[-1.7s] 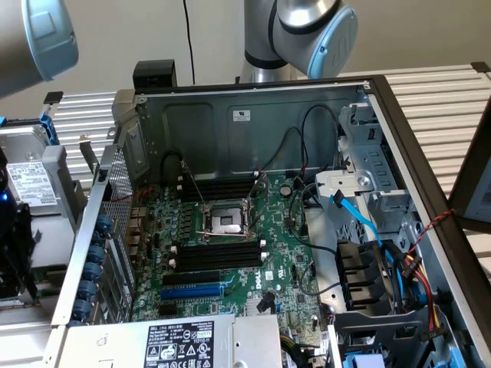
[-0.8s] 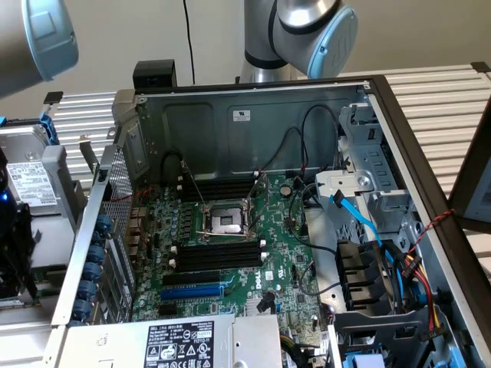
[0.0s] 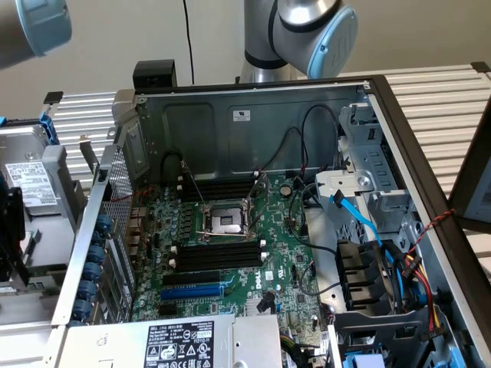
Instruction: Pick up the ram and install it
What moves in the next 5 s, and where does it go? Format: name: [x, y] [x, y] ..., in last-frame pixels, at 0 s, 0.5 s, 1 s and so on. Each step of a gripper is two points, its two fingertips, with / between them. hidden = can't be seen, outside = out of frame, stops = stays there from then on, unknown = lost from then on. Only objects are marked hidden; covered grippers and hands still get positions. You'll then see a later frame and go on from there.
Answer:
green RAM stick: [18, 285] [16, 274] [14, 261] [13, 247] [11, 230] [9, 214] [6, 198] [3, 182] [3, 176] [4, 174] [8, 172]
black two-finger gripper: [21, 284]/[21, 281] [13, 274]/[14, 270] [7, 261]/[9, 258] [4, 254]/[5, 250] outside outside outside outside outside outside outside

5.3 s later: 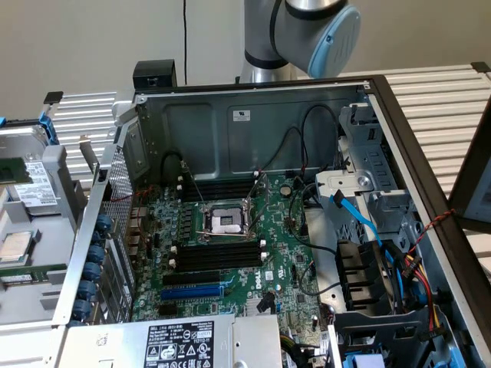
green RAM stick: [11, 171] [14, 166] [16, 162] [26, 161] [39, 160] [58, 159] [82, 158] [105, 157] [127, 155] [147, 153] [167, 151]
black two-finger gripper: outside [3, 165]/[5, 161] [18, 161]/[20, 157] [35, 159]/[37, 156] [54, 158]/[56, 154] [74, 157]/[76, 153] [97, 156]/[100, 152] [120, 154]/[122, 151] [143, 153]/[145, 149] [164, 151]/[165, 147] [184, 149]/[185, 145]

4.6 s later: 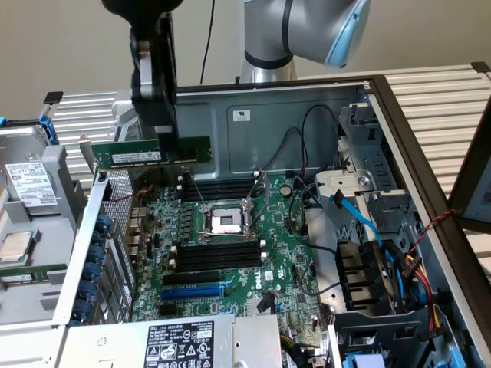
green RAM stick: [151, 153] [171, 151] [187, 150] [196, 149] [196, 149] [196, 151] [197, 154] [198, 159] [200, 164] [202, 169] [204, 174]
black two-finger gripper: [168, 150]/[169, 146] [188, 149]/[189, 145] [205, 148]/[205, 144] [213, 147]/[213, 143] [213, 147]/[213, 143] [214, 149]/[214, 145] [214, 151]/[214, 148] [215, 157]/[215, 153] [216, 162]/[216, 158] [218, 166]/[218, 163] [220, 171]/[220, 167]

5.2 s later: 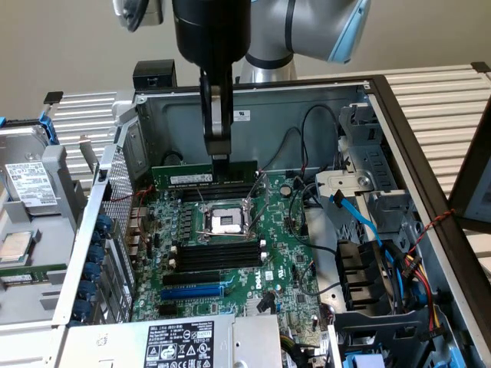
green RAM stick: [205, 176] [207, 181] [209, 186] [211, 191] [212, 197] [212, 203] [213, 209] [214, 213] [214, 217] [215, 221] [215, 225]
black two-finger gripper: [221, 173]/[221, 169] [223, 179]/[223, 175] [224, 185]/[224, 181] [225, 190]/[225, 186] [226, 195]/[226, 191] [227, 201]/[227, 197] [227, 207]/[227, 203] [228, 212]/[228, 208] [228, 216]/[228, 212] [228, 219]/[228, 216] [228, 224]/[228, 220]

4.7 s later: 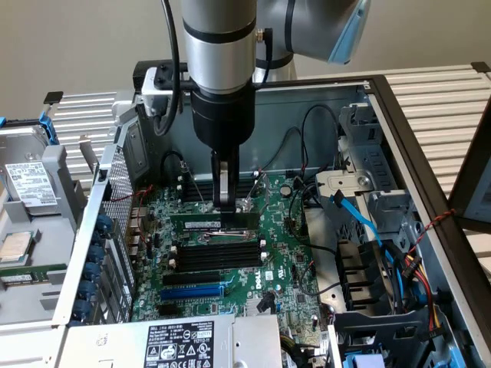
green RAM stick: [215, 222] [215, 227] [216, 232] [216, 238] [216, 242] [216, 245] [216, 246] [217, 247] stops
black two-finger gripper: [228, 221]/[228, 217] [228, 226]/[228, 222] [229, 231]/[229, 227] [229, 237]/[229, 233] [229, 241]/[229, 237] [229, 243]/[229, 239] [229, 244]/[229, 240] stops

